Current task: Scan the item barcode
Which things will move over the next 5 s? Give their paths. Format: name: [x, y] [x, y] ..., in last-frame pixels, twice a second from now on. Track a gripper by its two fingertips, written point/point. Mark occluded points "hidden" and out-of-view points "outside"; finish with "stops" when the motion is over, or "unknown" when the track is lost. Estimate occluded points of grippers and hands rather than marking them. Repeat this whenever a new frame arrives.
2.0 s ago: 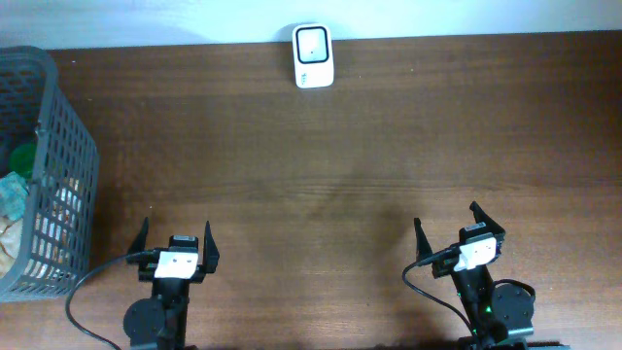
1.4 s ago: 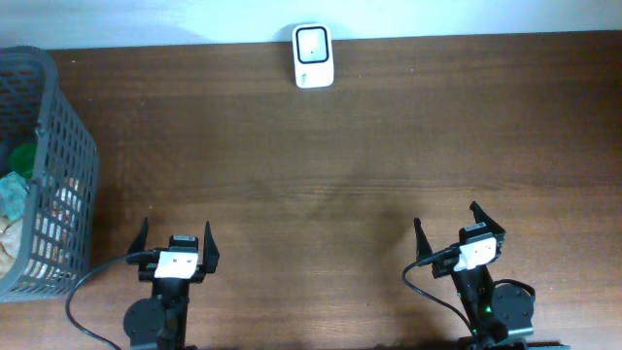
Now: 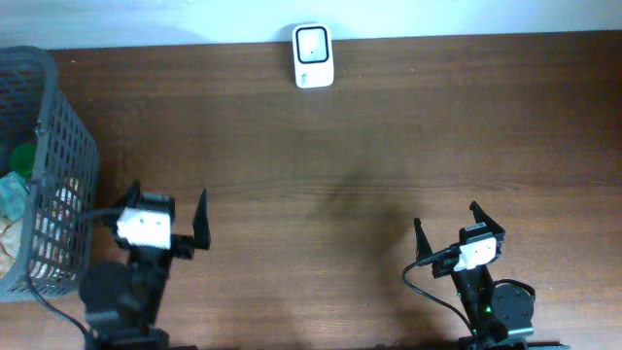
green-lidded jar: [25, 161] [25, 161] hidden [25, 161] [25, 161] [25, 161] [25, 161] hidden [34, 78] [134, 66] [272, 129]
robot's left gripper: [141, 183]/[202, 192] [142, 120]/[201, 133] [5, 68]/[70, 40] outside outside/[27, 143] [1, 169]/[44, 143] [10, 170]/[51, 145] [24, 160]/[51, 142] outside [170, 53]/[205, 55] [294, 142]/[321, 153]

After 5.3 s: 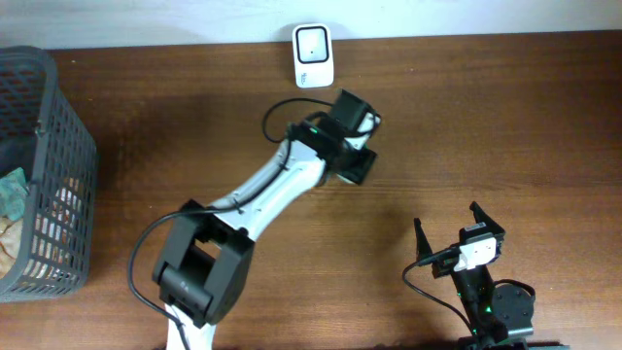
beige and brown food pouch: [14, 235] [14, 235] [14, 235] [14, 235] [14, 235] [14, 235] [12, 229] [6, 187] [46, 133] [208, 158] [243, 187]
robot's left gripper: [344, 151]/[369, 165] [345, 168]/[381, 190] [148, 36]/[211, 34] outside outside/[26, 201] [23, 254]/[50, 222] [35, 243]/[35, 243] outside outside [223, 127]/[223, 127] [238, 156]/[256, 157]

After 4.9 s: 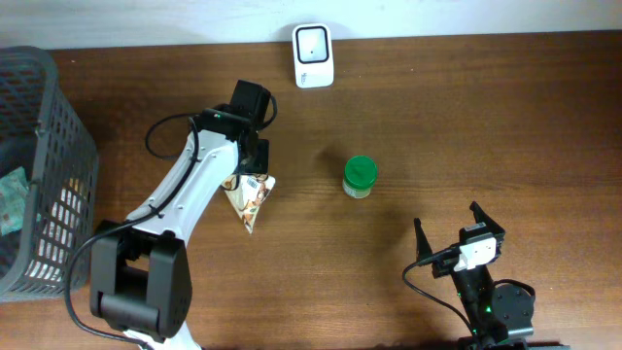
beige and brown food pouch: [243, 190] [241, 179] stops
teal packet: [11, 200] [11, 200] [11, 200] [11, 200] [11, 200] [11, 200] [11, 199] [45, 155] [178, 123] [308, 183] [320, 198]
robot's left gripper: [242, 163]/[245, 163] [205, 94]/[259, 94] outside/[20, 84] outside outside/[27, 174] [7, 217]/[40, 196] [19, 210]/[19, 210] outside [223, 129]/[223, 129] [296, 183]/[317, 184] [236, 110]/[266, 106]

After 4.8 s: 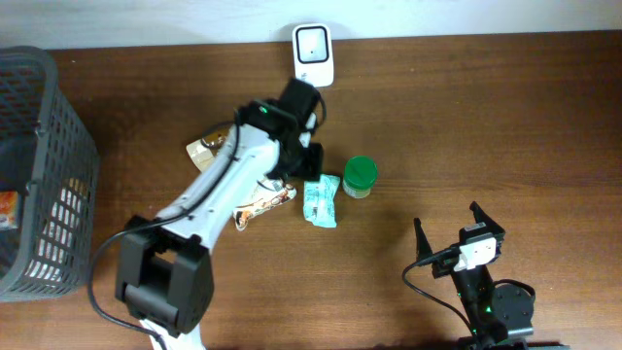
small orange box: [7, 210] hidden [7, 210] [7, 210] hidden hidden [37, 72] [278, 145] [288, 158] [295, 169] [295, 169]
robot's left gripper: [294, 173]/[318, 175] [21, 107]/[59, 79] outside/[4, 174] outside/[21, 195] [6, 216]/[30, 202] [17, 208]/[17, 208] [43, 81]/[43, 81] [277, 151]/[277, 151] [282, 170]/[306, 171] outside/[36, 118] outside/[31, 185]

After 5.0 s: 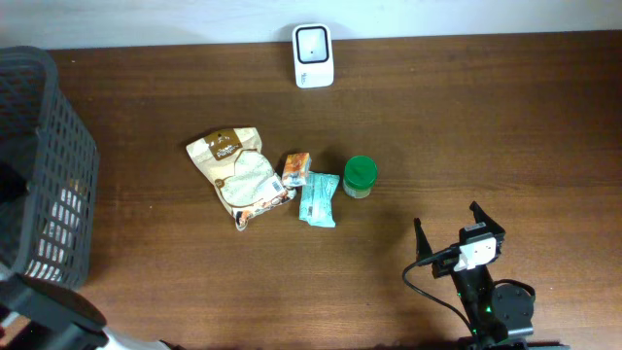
white tube with gold cap: hidden hidden hidden hidden hidden [43, 70] [189, 171] [201, 204] stops
gray plastic basket: [41, 173] [41, 173] [41, 173] [41, 173] [47, 173] [54, 173] [54, 173] [54, 173] [51, 175] [33, 183] [29, 185]
robot's left gripper: outside/[31, 185] [49, 236]/[77, 212] [34, 252]/[66, 225] [40, 240]/[41, 240] [14, 185]/[14, 185] [48, 92]/[48, 92] [186, 179]/[186, 179] [179, 204]/[209, 193] [90, 175]/[138, 160] [63, 166]/[113, 156] [116, 146]/[171, 146]

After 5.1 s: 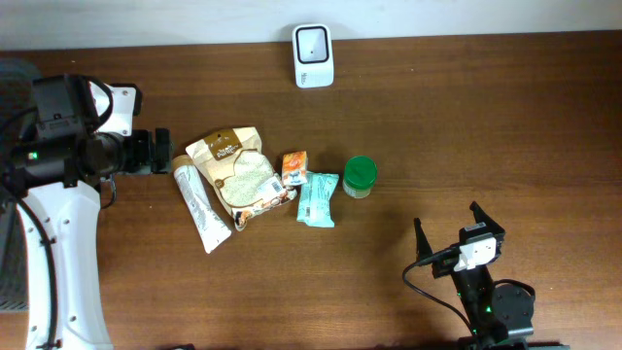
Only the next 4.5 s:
green-lidded jar: [360, 177] [360, 177] [360, 177] [360, 177] [360, 177] [360, 177] hidden hidden hidden [363, 151]
teal packet: [318, 199] [318, 199] [318, 199] [318, 199] [312, 203] [305, 207] [305, 207] [305, 207] [318, 212] [331, 217]
robot's right gripper: [419, 220]/[469, 205] [400, 231]/[444, 208] [349, 195]/[374, 184] [302, 207]/[344, 205] [303, 202]/[325, 204] [287, 228]/[317, 228] [334, 190]/[366, 186] [310, 184]/[339, 172] [302, 201]/[323, 191] [328, 212]/[331, 212]

